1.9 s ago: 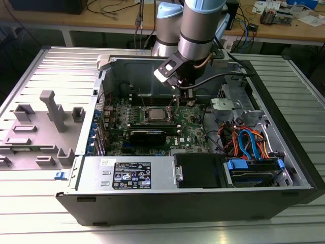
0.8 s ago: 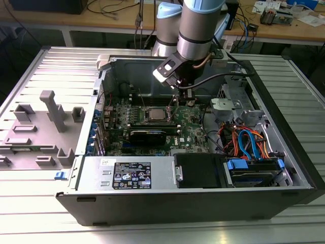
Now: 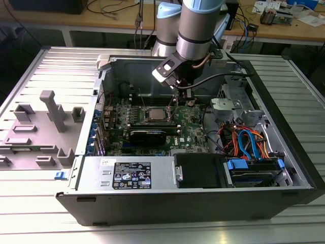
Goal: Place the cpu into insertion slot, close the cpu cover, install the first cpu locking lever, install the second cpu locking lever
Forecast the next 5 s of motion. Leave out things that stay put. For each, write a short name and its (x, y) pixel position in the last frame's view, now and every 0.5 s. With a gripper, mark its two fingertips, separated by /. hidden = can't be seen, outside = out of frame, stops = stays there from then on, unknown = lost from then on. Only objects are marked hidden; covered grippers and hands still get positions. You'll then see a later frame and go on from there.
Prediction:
metal cpu cover: (173, 107) (173, 107) (173, 107) (172, 106) (172, 106) (171, 106) (171, 106) (170, 106) (166, 106) (162, 109) (157, 113)
gripper: (181, 104)/(181, 104) (180, 104)/(180, 104) (180, 104)/(180, 104) (180, 104)/(180, 104) (179, 104)/(179, 104) (178, 104)/(178, 104) (177, 104)/(177, 104) (175, 104)/(175, 104) stops

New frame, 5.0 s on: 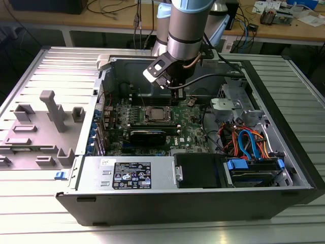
gripper: (174, 104)/(174, 104) (173, 104)/(173, 104) (173, 104)/(173, 104) (173, 104)/(173, 104) (173, 104)/(173, 104) (172, 104)/(172, 104) (166, 105)/(166, 105) (160, 107)/(160, 107) (155, 108)/(155, 108) (154, 109)/(154, 109) (151, 110)/(151, 110)

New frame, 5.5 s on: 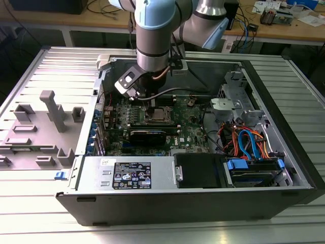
gripper: (150, 112)/(150, 112) (149, 113)/(149, 113) (150, 113)/(150, 113) (150, 112)/(150, 112) (154, 112)/(154, 112) (159, 112)/(159, 112) (160, 112)/(160, 112) (160, 112)/(160, 112) (160, 112)/(160, 112) (160, 110)/(160, 109) (160, 107)/(160, 107)

